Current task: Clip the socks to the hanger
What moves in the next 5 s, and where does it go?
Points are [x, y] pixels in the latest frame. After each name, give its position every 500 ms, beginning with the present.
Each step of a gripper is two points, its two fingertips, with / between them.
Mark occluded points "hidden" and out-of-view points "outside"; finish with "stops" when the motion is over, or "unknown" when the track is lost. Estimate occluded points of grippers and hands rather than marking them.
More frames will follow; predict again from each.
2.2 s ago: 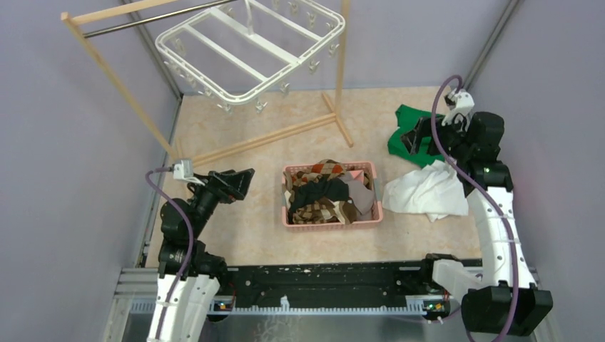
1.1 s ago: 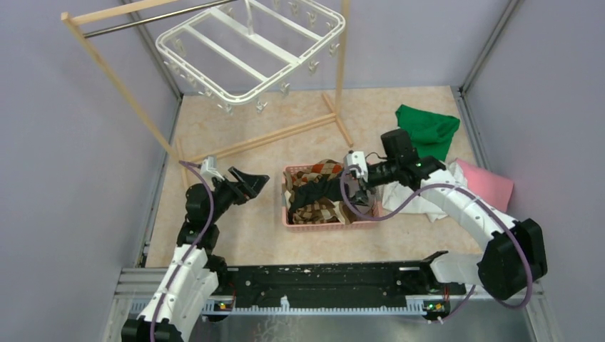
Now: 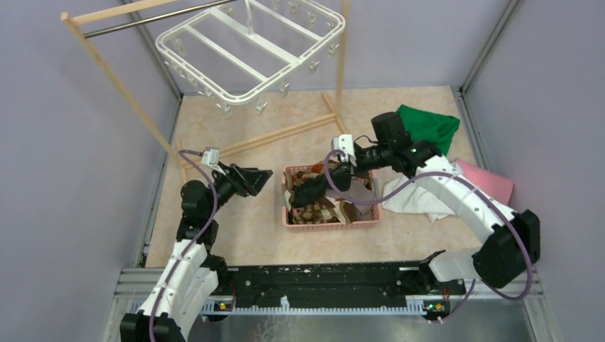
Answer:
black sock: [326, 184] [328, 169] [328, 157] [327, 159] [327, 159] [309, 180] [325, 184] [324, 181] [327, 180] [330, 180] [329, 176]
robot's left gripper: [257, 168]/[271, 170] [270, 167]/[280, 181] [289, 173]/[302, 192] [307, 166]/[316, 183] [305, 164]/[305, 164] [301, 161]/[301, 161] [318, 167]/[318, 167] [330, 168]/[330, 168] [329, 164]/[329, 165] [304, 157]/[316, 179] [311, 160]/[326, 182]
robot's right gripper: [332, 173]/[332, 172] [341, 151]/[341, 150] [338, 138]/[338, 138] [337, 140]/[337, 140] [342, 153]/[342, 152] [345, 187]/[346, 164] [327, 166]/[328, 149] [323, 179]/[323, 167] [323, 172]/[323, 172] [334, 165]/[334, 165] [331, 160]/[331, 159]

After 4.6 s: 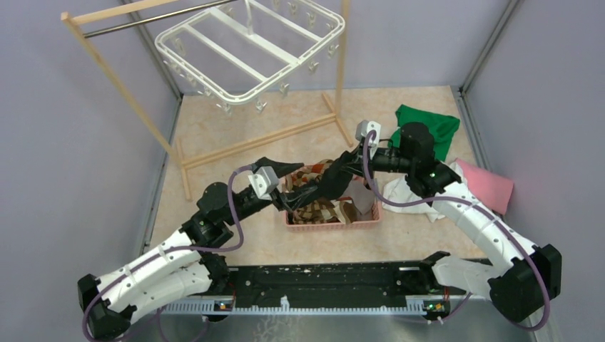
black sock: [331, 180] [328, 175] [327, 174] [324, 175] [318, 175] [314, 173] [316, 172] [321, 172] [321, 173] [317, 173] [313, 171]
robot's left gripper: [304, 164]/[316, 186] [316, 158]/[330, 181] [324, 157]/[332, 170] [331, 165]/[331, 165] [312, 153]/[312, 153] [312, 156]/[312, 156] [311, 152]/[311, 152] [292, 143]/[308, 166] [265, 148]/[289, 172] [248, 133]/[277, 154] [253, 117]/[278, 132]
robot's right gripper: [335, 164]/[335, 164] [330, 159]/[331, 159] [330, 159]/[330, 159] [329, 161]/[329, 160] [332, 185]/[333, 159] [325, 163]/[327, 143] [325, 154]/[325, 152] [322, 152]/[323, 152] [325, 148]/[325, 148] [318, 150]/[318, 150] [315, 149]/[316, 148]

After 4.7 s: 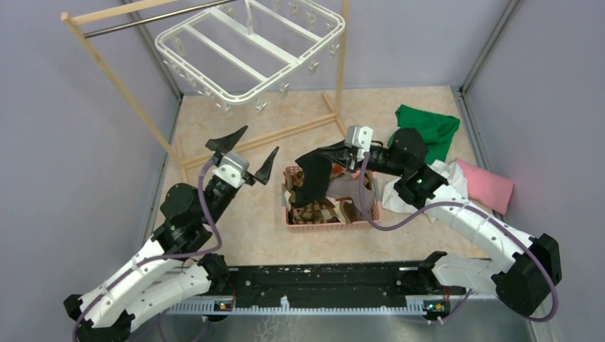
black sock: [315, 172] [312, 171] [312, 171] [312, 171] [312, 171] [312, 171] [306, 167] [293, 155] [280, 142] [275, 139] [274, 137]
robot's left gripper: [249, 127]/[278, 146] [244, 110]/[268, 121] [251, 99]/[274, 114] [253, 95]/[274, 108] [255, 93]/[274, 104] [256, 92]/[271, 101] [261, 95]/[265, 97] stops
robot's right gripper: [316, 150]/[317, 149] [315, 148]/[316, 147] [316, 148]/[316, 147] [315, 148]/[316, 147] [315, 147]/[316, 147] [315, 147]/[316, 147] [314, 148]/[314, 147] [289, 126]/[289, 125] [280, 119]/[280, 118] [270, 114]/[271, 114] [269, 112]/[269, 111]

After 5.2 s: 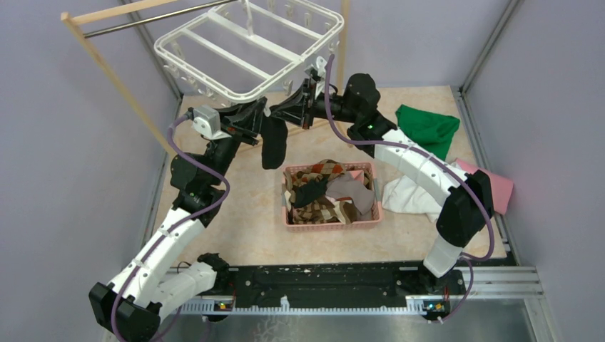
black sock: [274, 137] [276, 141] [276, 141] [276, 137] [275, 134] [274, 136] [270, 136] [262, 134] [262, 140] [269, 133] [266, 138]
robot's left gripper: [260, 95]/[263, 96] [260, 95]/[264, 97] [262, 96]/[265, 98] [262, 96]/[266, 98] [260, 96]/[264, 98] [251, 91]/[273, 103] [236, 109]/[265, 123] [238, 145]/[264, 156] [259, 181]/[278, 185] [273, 191]/[287, 199] [285, 197]/[301, 205]
robot's right gripper: [269, 113]/[269, 112] [274, 119]/[274, 119] [274, 117]/[274, 117] [273, 111]/[273, 110] [273, 106]/[273, 106] [273, 107]/[273, 106] [275, 127]/[277, 113] [310, 149]/[314, 128] [340, 166]/[349, 147] [370, 169]/[384, 150] [379, 166]/[393, 153]

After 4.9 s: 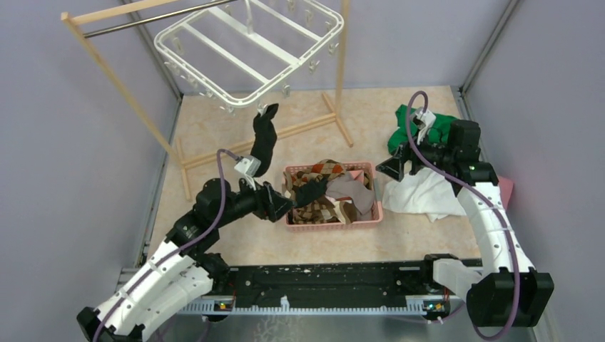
black sock: [309, 193] [309, 193] [309, 193] [309, 193] [309, 193] [309, 193] [309, 192] [309, 192] [311, 189] [327, 186] [338, 180]
robot's left gripper: [281, 194]/[296, 202] [304, 194]/[322, 204] [310, 176]/[326, 185] [310, 177]/[319, 189] [311, 180]/[315, 186] [312, 183]/[318, 192] [312, 181]/[316, 186] [311, 182]/[316, 188] [317, 186]/[317, 186] [323, 180]/[323, 180] [335, 163]/[335, 163]
robot's right gripper: [377, 166]/[391, 153] [380, 171]/[393, 159] [380, 170]/[394, 158] [379, 167]/[392, 155] [379, 165]/[391, 153] [379, 165]/[391, 153] [379, 165]/[390, 153] [378, 165]/[390, 154] [378, 169]/[388, 154] [364, 196]/[365, 168] [354, 188]/[355, 163]

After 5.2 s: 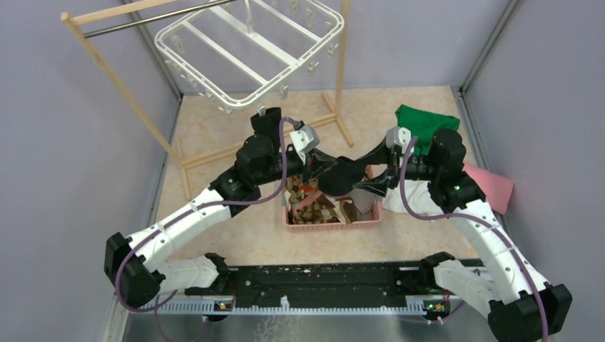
black sock: [267, 137] [266, 137] [266, 137] [267, 137] [268, 136] [268, 137] [269, 137] [275, 135] [285, 133] [308, 124] [330, 115]
black sock: [341, 176] [348, 176] [351, 174] [347, 169] [344, 168] [344, 171] [343, 174] [345, 174] [347, 174] [353, 171] [359, 167]
robot's left gripper: [337, 161]/[337, 161] [333, 155]/[333, 155] [304, 155]/[316, 173] [270, 144]/[293, 166] [262, 155]/[286, 175] [247, 155]/[276, 171] [245, 146]/[268, 157] [275, 153]/[277, 155] [298, 149]/[298, 149] [325, 142]/[325, 142] [347, 122]/[347, 122]
robot's right gripper: [352, 183]/[354, 162] [352, 159]/[353, 158] [353, 154]/[353, 153] [349, 151]/[349, 151] [347, 152]/[347, 151] [346, 153]/[347, 152] [347, 157]/[347, 156] [347, 161]/[348, 160] [352, 158]/[353, 157] [359, 154]/[359, 154] [369, 150]/[369, 150]

